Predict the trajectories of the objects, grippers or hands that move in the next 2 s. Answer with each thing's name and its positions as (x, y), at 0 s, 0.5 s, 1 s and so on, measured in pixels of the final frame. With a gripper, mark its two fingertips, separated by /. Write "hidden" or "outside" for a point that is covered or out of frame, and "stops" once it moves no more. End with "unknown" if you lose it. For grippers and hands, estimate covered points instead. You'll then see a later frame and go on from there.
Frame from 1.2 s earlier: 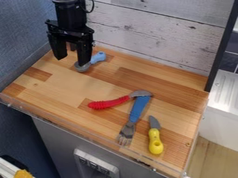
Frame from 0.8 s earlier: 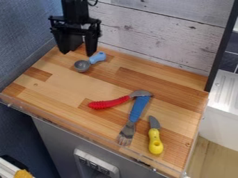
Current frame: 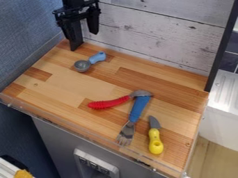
black robot gripper: (72, 40)/(95, 33) (73, 38)/(97, 32) (75, 38)/(104, 35) (86, 49)/(111, 44) (92, 64)/(111, 57)

